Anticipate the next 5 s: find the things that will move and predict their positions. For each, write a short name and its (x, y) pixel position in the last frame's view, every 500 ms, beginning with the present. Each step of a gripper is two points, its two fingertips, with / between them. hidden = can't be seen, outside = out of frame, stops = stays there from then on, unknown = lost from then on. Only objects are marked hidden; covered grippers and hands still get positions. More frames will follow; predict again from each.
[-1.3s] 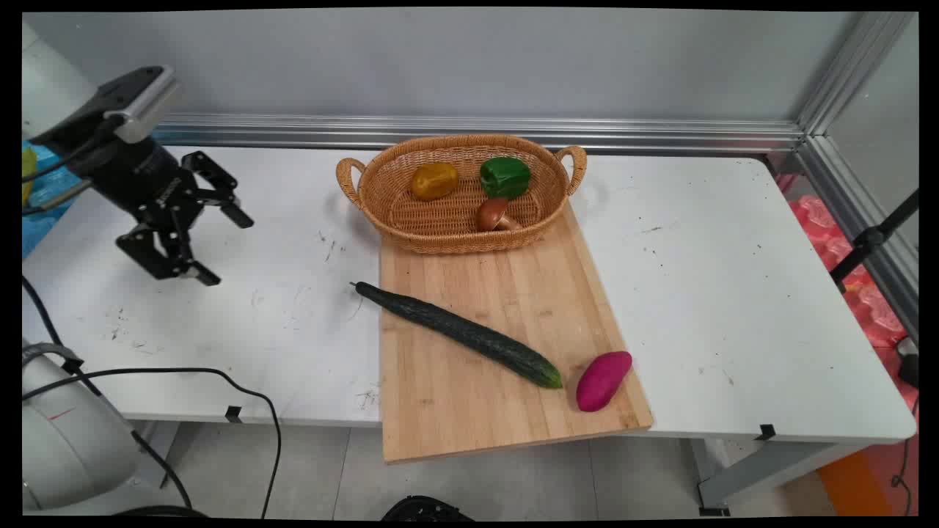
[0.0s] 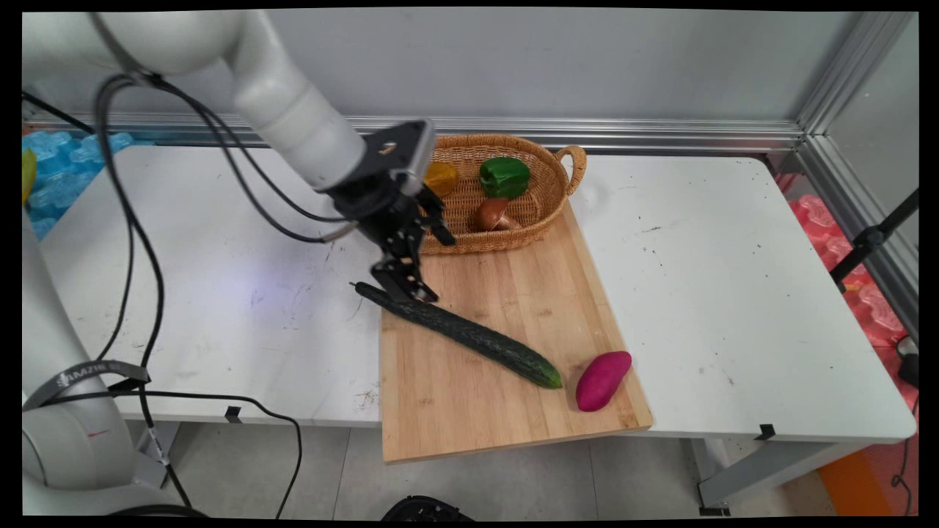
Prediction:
long green cucumber: (464, 333) (464, 333) (464, 333) (467, 333) (463, 315) (462, 243) (477, 181) (498, 138) (503, 166) (499, 182) (494, 188)
black robot gripper: (450, 242)/(434, 299) (472, 276)/(448, 330) (485, 304)/(457, 353) (481, 317)/(465, 348) (476, 306)/(464, 329) (476, 234)/(471, 256) (489, 172)/(492, 192) (507, 128)/(515, 147) (510, 156)/(518, 174) (505, 175)/(514, 194) (500, 183)/(509, 202)

